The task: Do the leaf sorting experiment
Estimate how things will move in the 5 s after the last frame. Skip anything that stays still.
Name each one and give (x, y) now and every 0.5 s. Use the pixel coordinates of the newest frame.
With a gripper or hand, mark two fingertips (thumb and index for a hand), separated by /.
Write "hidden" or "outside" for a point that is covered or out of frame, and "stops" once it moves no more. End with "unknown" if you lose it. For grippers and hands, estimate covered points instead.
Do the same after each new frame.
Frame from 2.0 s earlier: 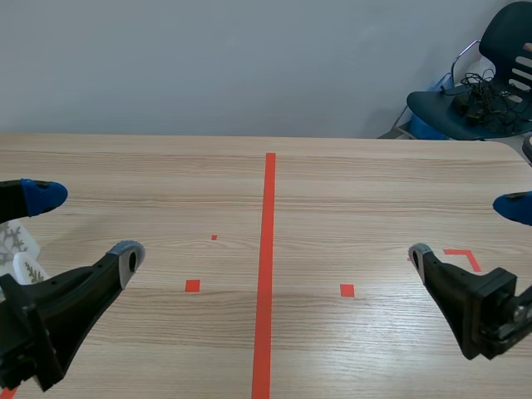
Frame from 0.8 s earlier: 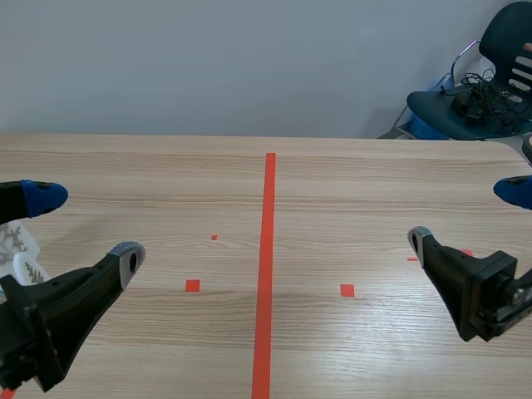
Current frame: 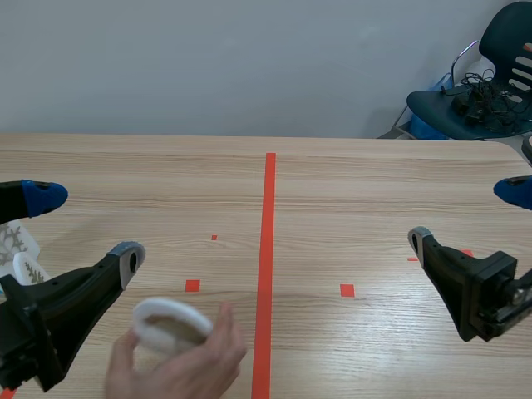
white ginkgo leaf card: (172, 327) (244, 249) (248, 250) (248, 250) (254, 246) (288, 225) (321, 204) (401, 187) (514, 248) (490, 246) (490, 246)
small white round-leaf card: hidden hidden hidden hidden hidden hidden hidden hidden hidden (229, 298) (258, 266)
human hand: (133, 332)/(225, 305) (210, 257)/(279, 223) (202, 282)/(294, 256) outside outside outside outside outside outside (201, 295)/(254, 274) (233, 269)/(284, 253)
robot's right gripper: (425, 225)/(509, 186) (425, 225)/(509, 186) (425, 226)/(508, 186) (397, 211)/(465, 169) (285, 259)/(335, 220) (229, 258)/(280, 221) (246, 241)/(251, 236) (411, 180)/(418, 178) outside (499, 238)/(522, 240) outside

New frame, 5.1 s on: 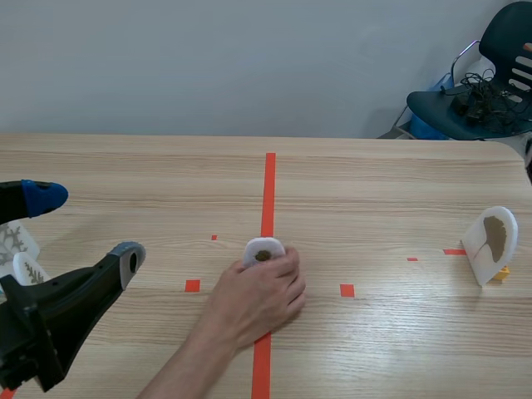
small white round-leaf card: (264, 259) (264, 259) (264, 259) (266, 257) (272, 243) (353, 229) (476, 234) (483, 263) (479, 270) stops
human hand: (239, 263)/(290, 249) (198, 318)/(258, 323) outside outside outside outside outside outside outside (223, 318)/(283, 305) (186, 385)/(256, 362)
robot's left gripper: (64, 199)/(132, 245) (64, 199)/(132, 245) (64, 199)/(132, 245) (64, 199)/(132, 245) (64, 199)/(132, 245) (64, 199)/(132, 245) (64, 199)/(132, 245) (64, 199)/(132, 245) (64, 199)/(132, 245) (64, 199)/(132, 245) (99, 229)/(159, 276)
robot's right gripper: outside (376, 212)/(435, 176) (266, 252)/(324, 216) (219, 268)/(273, 235) (256, 265)/(263, 261) (337, 199)/(343, 196) (497, 222)/(505, 222) (490, 251)/(499, 253) (495, 179)/outside (452, 102)/outside (433, 149)/(528, 123)

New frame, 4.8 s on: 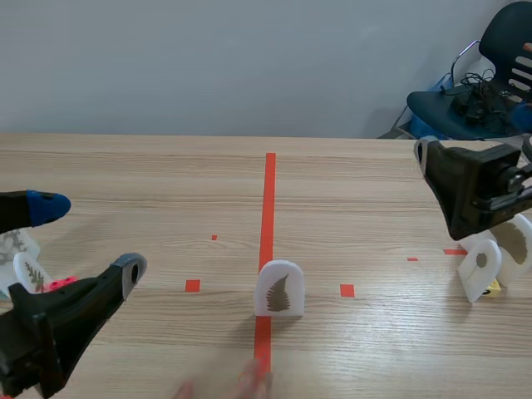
white fern leaf card: (279, 289) (279, 289) (279, 289) (273, 288) (156, 286) (81, 288) (70, 297) (61, 304) stops
white maple leaf card: hidden hidden hidden hidden hidden hidden hidden (185, 332) (214, 318) (237, 306) (237, 306)
human hand: (186, 385)/(256, 362) outside outside outside outside outside outside (147, 349)/(219, 311) outside outside outside
robot's left gripper: (67, 209)/(134, 256) (167, 288)/(215, 334) (269, 282)/(305, 316) (266, 296)/(268, 297) (148, 276)/(150, 277) (66, 303)/(68, 303) (22, 259)/(81, 262) (53, 116)/(136, 152) (101, 172)/(167, 226) (80, 205)/(141, 250) (80, 201)/(140, 245)
robot's right gripper: (432, 140)/(529, 113) (434, 151)/(530, 122) (439, 149)/outside (439, 149)/outside (449, 143)/outside (449, 143)/outside (449, 143)/outside (450, 142)/outside (435, 163)/(530, 135) (327, 298)/(386, 248) (216, 318)/(266, 261)

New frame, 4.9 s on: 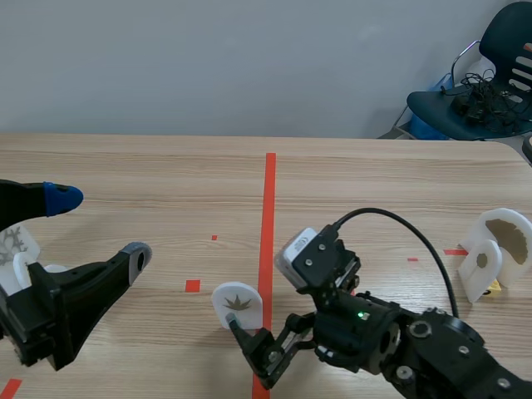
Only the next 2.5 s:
small white round-leaf card: (480, 270) (480, 270) (480, 270) hidden (494, 268) (494, 270)
white maple leaf card: (237, 306) (235, 307) (268, 225) (410, 247) (466, 267) (458, 279)
robot's right gripper: (233, 310)/(285, 259) (246, 306)/(254, 296) (285, 227)/(291, 222) (419, 247)/(425, 245) (472, 269)/(478, 269) (469, 243)/(525, 241)

